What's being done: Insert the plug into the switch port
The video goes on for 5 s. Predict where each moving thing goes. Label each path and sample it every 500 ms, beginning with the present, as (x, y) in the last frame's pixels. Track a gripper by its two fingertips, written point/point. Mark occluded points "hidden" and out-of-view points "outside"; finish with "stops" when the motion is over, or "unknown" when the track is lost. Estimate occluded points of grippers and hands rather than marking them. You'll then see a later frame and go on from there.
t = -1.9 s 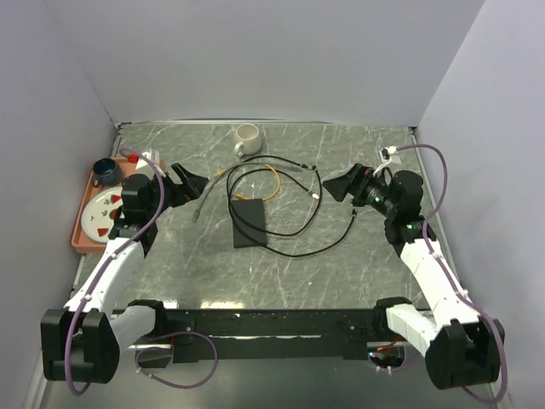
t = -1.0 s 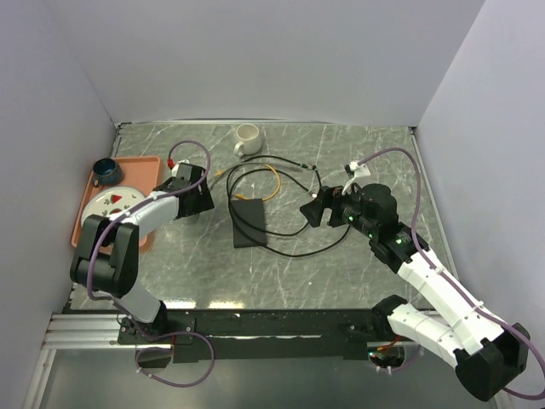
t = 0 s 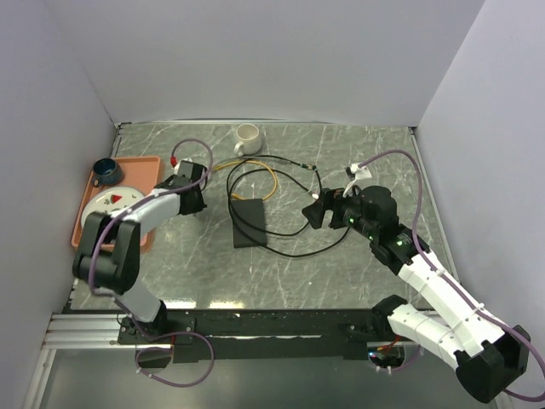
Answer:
grey network cable: (220, 168) (266, 123) (293, 167) (341, 233) (344, 236) (343, 243) (342, 246) (351, 251) (352, 254) (345, 254) (346, 253)
robot's left gripper: (195, 208)/(195, 208) (230, 163)/(230, 162) (257, 203)/(257, 203) (269, 227)/(269, 227) (271, 228)/(271, 228) (271, 227)/(271, 228) (263, 219)/(273, 225) (242, 192)/(256, 194) (250, 201)/(258, 208) (258, 207)/(267, 223) (244, 194)/(258, 208)
robot's right gripper: (303, 210)/(327, 205) (311, 210)/(335, 203) (310, 211)/(332, 193) (281, 221)/(294, 199) (272, 232)/(282, 210) (273, 231)/(277, 223) (274, 230)/(274, 230) (283, 224)/(283, 224) (284, 226)/(284, 226) (280, 234)/(280, 234) (284, 224)/(284, 224)

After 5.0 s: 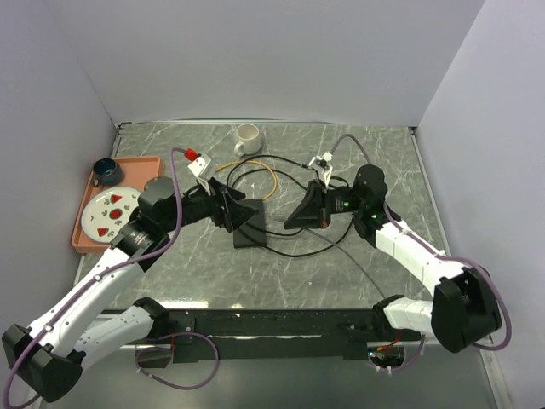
grey network cable: (346, 253) (346, 254) (346, 254) (346, 254) (344, 252) (338, 240) (340, 232) (339, 236) (335, 252) (331, 262) (328, 270)
robot's left gripper: (244, 194)/(259, 209) (254, 197)/(265, 214) (263, 204)/(270, 221) (277, 215)/(279, 221) (281, 214)/(281, 215) (279, 207)/(279, 208) (286, 195)/(287, 196) (287, 204)/(288, 204) (286, 207)/(287, 207) (289, 209)/(289, 209) (276, 206)/(289, 216)
robot's right gripper: (284, 224)/(284, 224) (285, 224)/(285, 224) (286, 227)/(286, 227) (286, 227)/(286, 227) (289, 228)/(284, 226) (293, 217)/(298, 200) (292, 222)/(311, 202) (289, 215)/(309, 197) (289, 213)/(289, 213) (287, 216)/(287, 216) (285, 223)/(285, 223)

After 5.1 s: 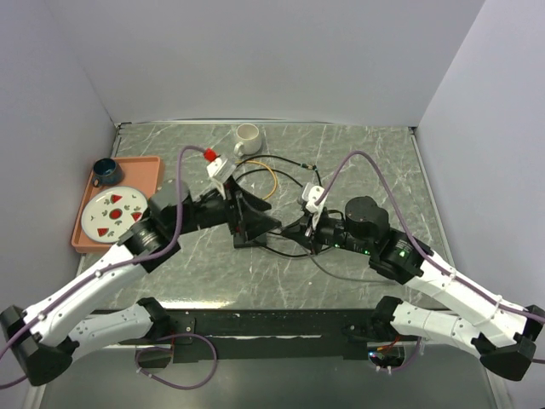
grey network cable: (327, 272) (326, 273) (325, 274) (329, 258) (334, 243) (325, 247) (315, 254) (319, 259) (325, 267) (315, 285) (326, 287)
robot's left gripper: (270, 205)/(281, 221) (277, 225)/(280, 242) (286, 240)/(287, 240) (281, 201)/(282, 201) (283, 204)/(284, 204) (286, 207)/(287, 207) (286, 207)/(286, 207) (252, 190)/(277, 190) (209, 212)/(233, 204) (205, 222)/(227, 211) (210, 222)/(231, 212)
robot's right gripper: (283, 230)/(283, 230) (282, 243)/(282, 243) (284, 247)/(284, 246) (285, 236)/(297, 212) (288, 218)/(300, 202) (282, 217)/(292, 203) (284, 212)/(284, 212) (285, 213)/(286, 213) (277, 237)/(278, 236) (262, 277)/(262, 275) (268, 272)/(269, 271)

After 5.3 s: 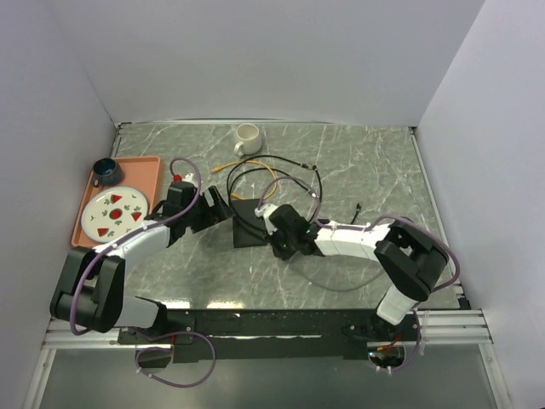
grey network cable: (334, 287) (323, 284) (312, 281) (310, 280) (310, 280) (310, 280) (310, 282) (310, 284) stops
black network switch: (250, 223) (243, 225) (237, 227) (236, 228) (236, 228) (236, 228) (237, 228) stops
robot's left gripper: (212, 222)/(233, 213) (214, 226)/(235, 217) (215, 223)/(235, 215) (215, 223)/(234, 215) (221, 222)/(236, 217) (222, 224)/(235, 219) (223, 223)/(237, 218) (222, 225)/(236, 220) (221, 230)/(234, 224) stops
robot's right gripper: (277, 253)/(278, 252) (277, 239)/(278, 238) (254, 253)/(255, 252) (253, 254)/(254, 252) (253, 254)/(254, 252) (252, 253)/(253, 252) (252, 255)/(253, 254) (253, 256)/(254, 255) stops

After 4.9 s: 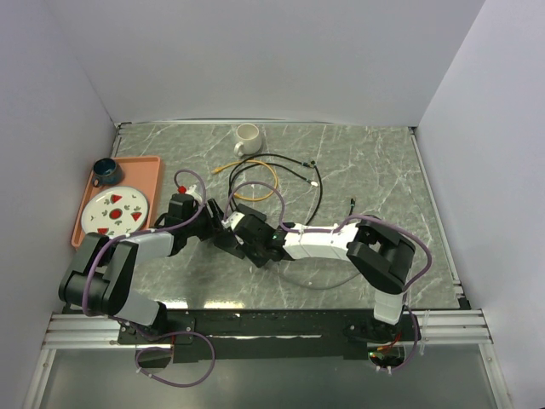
grey network cable: (312, 286) (312, 286) (312, 286) (313, 285) (313, 285) (314, 286) (316, 287) (318, 288) (322, 290) stops
black network switch: (240, 231) (242, 230) (243, 229) (245, 228) (246, 228) (248, 229) (250, 230) (253, 231) (257, 233) stops
robot's left gripper: (221, 230)/(235, 224) (223, 229)/(236, 224) (224, 228)/(237, 223) (228, 227)/(241, 222) (231, 226)/(243, 223) (233, 226)/(245, 223) (236, 228)/(248, 226) (240, 230)/(252, 228) (246, 232)/(258, 230) (249, 232)/(261, 231) (244, 234)/(258, 232)
robot's right gripper: (255, 259)/(256, 258) (255, 259)/(256, 257) (257, 255)/(258, 254) (257, 255)/(258, 253) (257, 255)/(258, 253) (258, 255)/(259, 253) (261, 255)/(262, 254) (265, 256)/(266, 255) (270, 259)/(271, 257) stops

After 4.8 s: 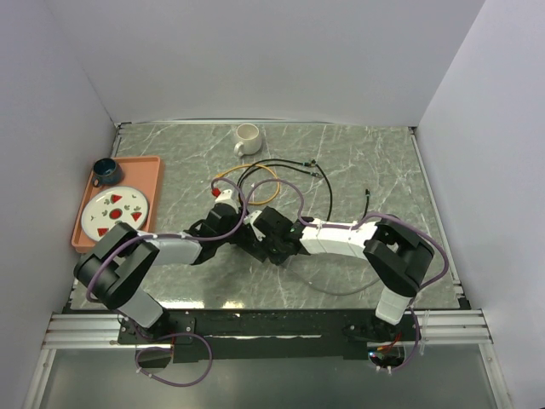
black network switch: (258, 233) (255, 235) (251, 239) (246, 242) stops
black cable: (290, 204) (288, 204) (288, 204) (288, 204) (288, 204) (288, 204) (288, 204) (288, 204) (288, 205) (288, 210) (302, 177)
black cable: (285, 196) (284, 196) (284, 197) (284, 198) (284, 198) (284, 198) (284, 198) (284, 198) (284, 198) (285, 196) (306, 196)
robot's left gripper: (248, 233)/(260, 231) (240, 236)/(256, 233) (233, 241)/(253, 237) (223, 244)/(247, 239) (221, 228)/(245, 223) (221, 212)/(243, 207) (222, 208)/(245, 204) (219, 206)/(235, 202) (225, 209)/(240, 205) (223, 210)/(239, 206) (215, 209)/(237, 205)
robot's right gripper: (272, 259)/(273, 258) (269, 259)/(270, 258) (260, 261)/(267, 253) (251, 262)/(267, 245) (248, 246)/(266, 228) (275, 218)/(297, 207) (282, 220)/(304, 212) (269, 215)/(288, 208) (262, 233)/(275, 225) (270, 242)/(271, 242) (285, 190)/(285, 190)

